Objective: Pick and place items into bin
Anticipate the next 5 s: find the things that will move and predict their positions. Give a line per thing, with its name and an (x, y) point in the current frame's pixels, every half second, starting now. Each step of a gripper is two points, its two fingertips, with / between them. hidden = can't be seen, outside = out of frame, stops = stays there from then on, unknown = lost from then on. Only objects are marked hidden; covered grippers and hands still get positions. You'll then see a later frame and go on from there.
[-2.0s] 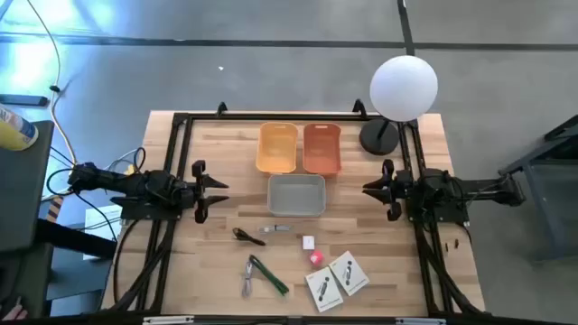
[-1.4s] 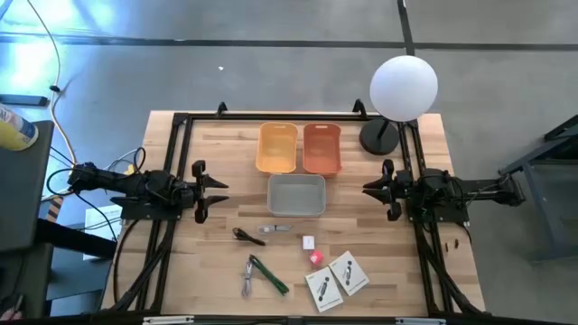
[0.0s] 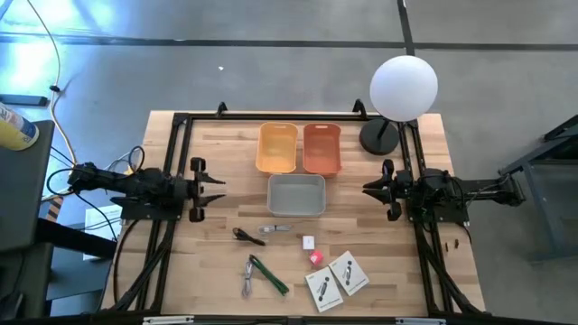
robot's left gripper: (226, 184)/(225, 195) (220, 179)/(216, 187) (223, 177)/(220, 184) (220, 192)/(215, 201) (235, 215)/(228, 225) (242, 233)/(235, 242) (244, 231)/(239, 240) (243, 230)/(239, 238) (242, 230)/(238, 238) (243, 227)/(239, 236) (244, 225)/(240, 234)
robot's right gripper: (362, 190)/(362, 187) (364, 186)/(363, 184) (371, 166)/(370, 166) (383, 158)/(381, 157) (341, 200)/(339, 198) (332, 243)/(331, 240) (331, 264)/(327, 254) (319, 265)/(315, 253) (316, 267)/(313, 254) (319, 263)/(316, 251) (319, 263)/(315, 251)

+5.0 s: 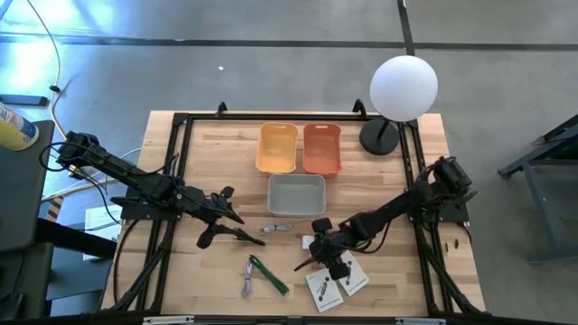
pink charger cube: hidden hidden (315, 257) (316, 257) (317, 257) (317, 254) (316, 243) (307, 201) (306, 166) (321, 142) (323, 138)
robot's left gripper: (244, 225)/(240, 234) (244, 225)/(240, 234) (244, 224)/(240, 233) (245, 222)/(242, 231) (245, 222)/(242, 231) (245, 220)/(242, 230) (246, 218)/(243, 228) (248, 207)/(247, 216) (248, 204)/(248, 213) (248, 199)/(249, 209) (248, 193)/(249, 202)
robot's right gripper: (319, 263)/(315, 251) (318, 260)/(315, 250) (319, 261)/(317, 251) (320, 259)/(319, 249) (320, 259)/(319, 249) (319, 258)/(319, 249) (317, 254)/(317, 244) (310, 201)/(313, 191) (291, 172)/(294, 163) (318, 149)/(324, 142) (323, 141)/(330, 136)

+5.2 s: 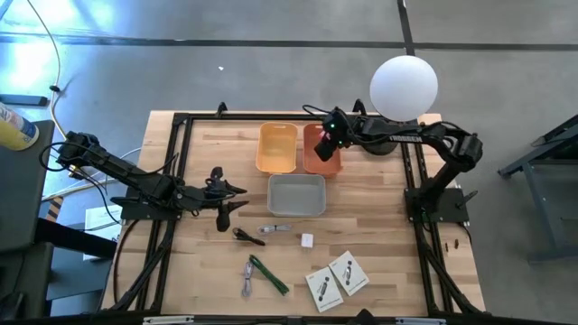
robot's left gripper: (248, 193)/(249, 202) (248, 193)/(249, 202) (248, 194)/(249, 203) (248, 194)/(249, 203) (248, 198)/(249, 206) (247, 200)/(248, 209) (247, 201)/(247, 210) (246, 201)/(247, 210) (247, 206)/(247, 215) (248, 201)/(248, 211) (247, 211)/(245, 221)
robot's right gripper: (323, 143)/(329, 138) (322, 145)/(329, 139) (314, 166)/(317, 157) (322, 224)/(319, 211) (315, 244)/(311, 232) (308, 247)/(309, 235) (308, 247)/(309, 232) (305, 249)/(306, 233) (309, 259)/(311, 243) (323, 241)/(328, 225) (317, 251)/(326, 240)

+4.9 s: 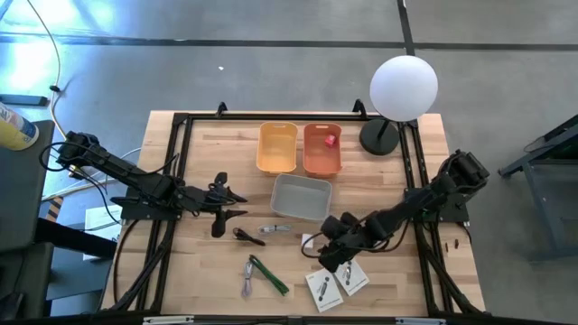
robot's left gripper: (248, 204)/(247, 213) (247, 224)/(244, 233) stops
robot's right gripper: (319, 251)/(327, 238) (310, 248)/(321, 241) (301, 239)/(313, 236) (292, 245)/(305, 241) (314, 247)/(328, 241) (318, 248)/(329, 241) (316, 245)/(328, 235) (315, 238)/(325, 227) (321, 238)/(331, 227) (320, 240)/(329, 229) (325, 251)/(331, 242)

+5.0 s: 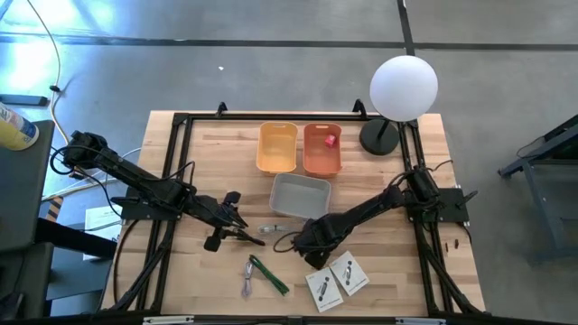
white charger cube: hidden hidden hidden hidden hidden hidden (287, 240) (279, 220) (281, 193) (300, 158) (312, 143)
robot's right gripper: (325, 251)/(331, 242) (331, 258)/(337, 249) (320, 262)/(326, 253) (316, 264)/(322, 255) (305, 269)/(311, 260) (296, 263)/(301, 254) (286, 249)/(290, 240) (278, 228)/(281, 219) (278, 201)/(281, 193) (301, 164)/(306, 155) (310, 149)/(315, 141)

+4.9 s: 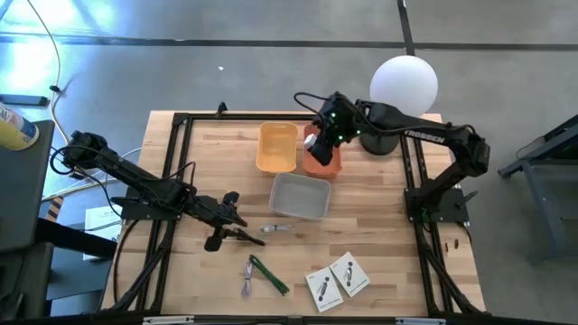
robot's left gripper: (247, 228)/(243, 237) (247, 227)/(244, 236) (249, 222)/(247, 231) (249, 221)/(247, 230) (249, 220)/(248, 229) (249, 220)/(248, 229) (248, 225)/(246, 234) (242, 229)/(239, 237) (250, 233)/(245, 241) (250, 239)/(244, 246) (248, 241)/(247, 243)
robot's right gripper: (309, 150)/(314, 143) (317, 153)/(322, 147) (321, 145)/(327, 141) (317, 145)/(324, 141) (316, 145)/(323, 140) (313, 146)/(322, 139) (313, 164)/(319, 154) (311, 213)/(315, 200) (332, 231)/(337, 218) (337, 238)/(342, 225) (350, 250)/(356, 237)

